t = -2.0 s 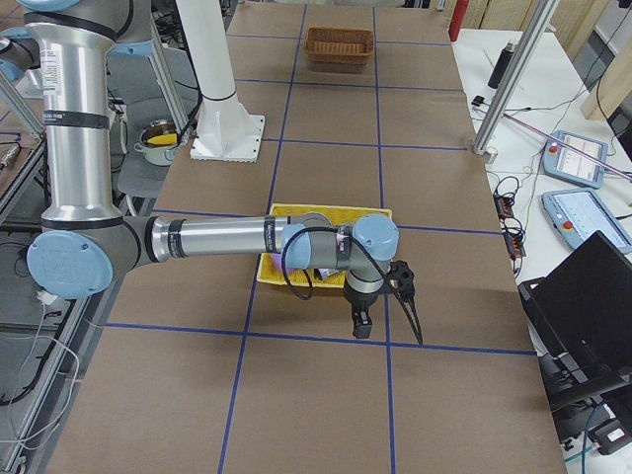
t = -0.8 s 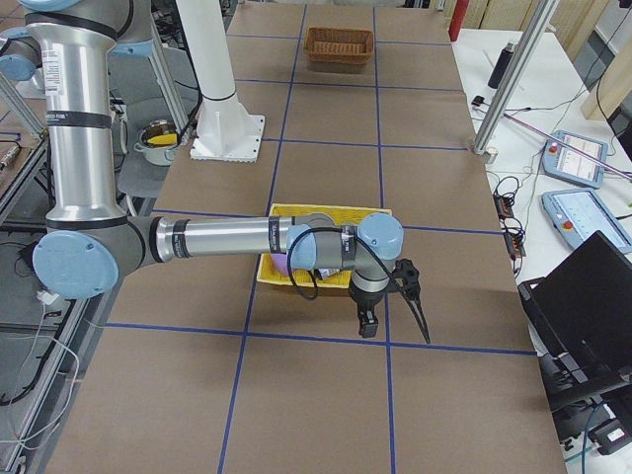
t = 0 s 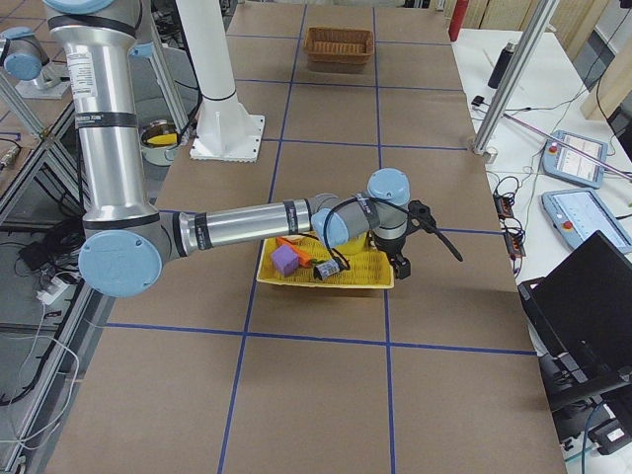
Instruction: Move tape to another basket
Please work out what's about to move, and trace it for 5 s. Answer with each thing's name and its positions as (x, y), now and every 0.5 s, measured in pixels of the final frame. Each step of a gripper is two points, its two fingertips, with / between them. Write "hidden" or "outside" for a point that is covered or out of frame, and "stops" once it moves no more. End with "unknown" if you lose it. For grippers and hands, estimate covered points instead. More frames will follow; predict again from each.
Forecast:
yellow tape roll: (350, 240) (350, 240) (350, 240) (350, 240) (350, 240) (350, 240) (356, 231) (363, 222) (368, 202) (372, 168) (377, 134)
robot's right gripper: (381, 251)/(398, 276) (367, 235)/(384, 258) (355, 232)/(371, 254) (349, 233)/(365, 254) (347, 238)/(363, 257) (350, 240)/(360, 251) (356, 242)/(360, 247) (367, 228)/(370, 233) (380, 205)/(383, 210) (387, 170)/(390, 176) (382, 138)/(384, 144)

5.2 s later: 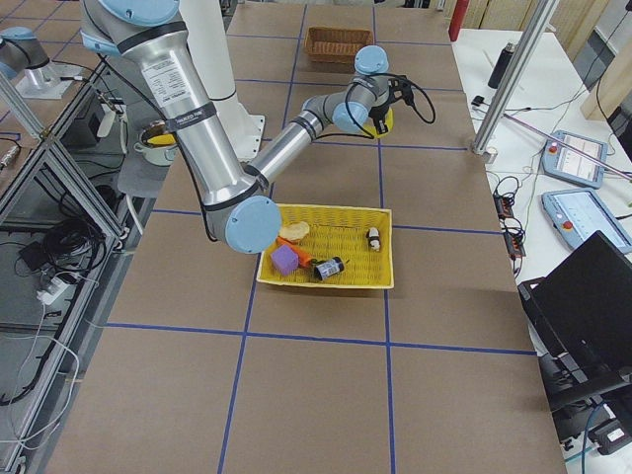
yellow tape roll: (378, 121) (368, 96) (360, 76) (354, 70) (348, 65) (345, 63) stops
robot's left gripper: (383, 3)/(378, 4) (370, 25)/(365, 21) (360, 39)/(352, 33) (351, 48)/(342, 42) (350, 49)/(341, 43) (350, 50)/(342, 44) (350, 51)/(342, 45) (349, 52)/(341, 47) stops
robot's right gripper: (378, 128)/(380, 133) (368, 101)/(370, 106) (358, 80)/(360, 85) (351, 73)/(353, 78) (348, 71)/(349, 76) (344, 69)/(346, 74) (343, 67)/(345, 72) (344, 65)/(346, 71) (346, 56)/(351, 74) (343, 57)/(349, 80) (340, 63)/(347, 87)

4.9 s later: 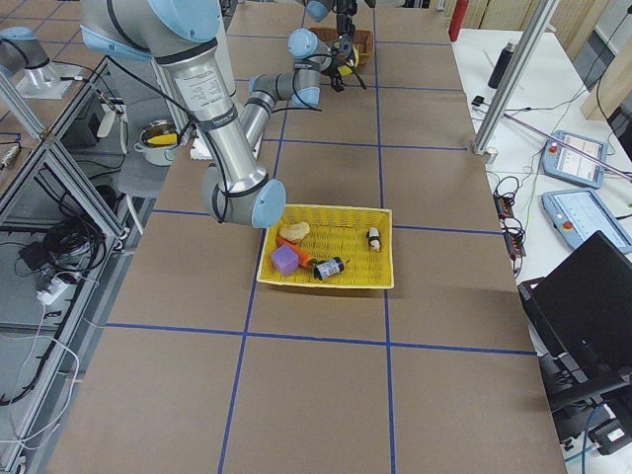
yellow tape roll: (345, 60) (349, 52) (353, 44) (357, 35) (352, 35) (347, 36) (342, 36) (343, 38) (345, 40) stops
robot's left gripper: (348, 54)/(343, 51) (351, 53)/(347, 51) (356, 47)/(353, 45) (361, 31)/(358, 30) (353, 23)/(350, 24) (341, 25)/(339, 27) (343, 31)/(341, 33) (347, 32)/(345, 34) (350, 30)/(347, 32) (357, 17)/(354, 19) outside/(360, 6)
robot's right gripper: (338, 62)/(345, 85) (365, 86)/(370, 110) (397, 128)/(402, 151) (402, 158)/(410, 180) (401, 183)/(409, 206) (393, 225)/(402, 251) (381, 253)/(395, 281) (377, 261)/(391, 289) (377, 261)/(391, 289) (375, 262)/(390, 291) (373, 267)/(386, 296)

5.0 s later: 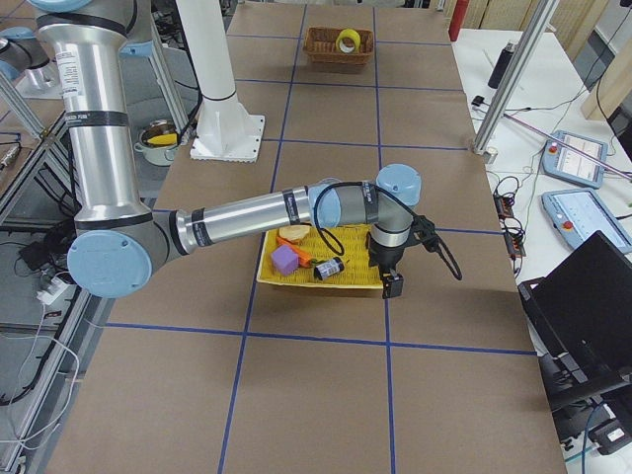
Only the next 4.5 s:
robot's left gripper: outside/(361, 5) outside outside outside stops
robot's right gripper: (373, 267)/(386, 296) (372, 269)/(385, 299) (373, 270)/(385, 300) (370, 277)/(382, 307) (366, 283)/(377, 315) (364, 285)/(375, 316) stops

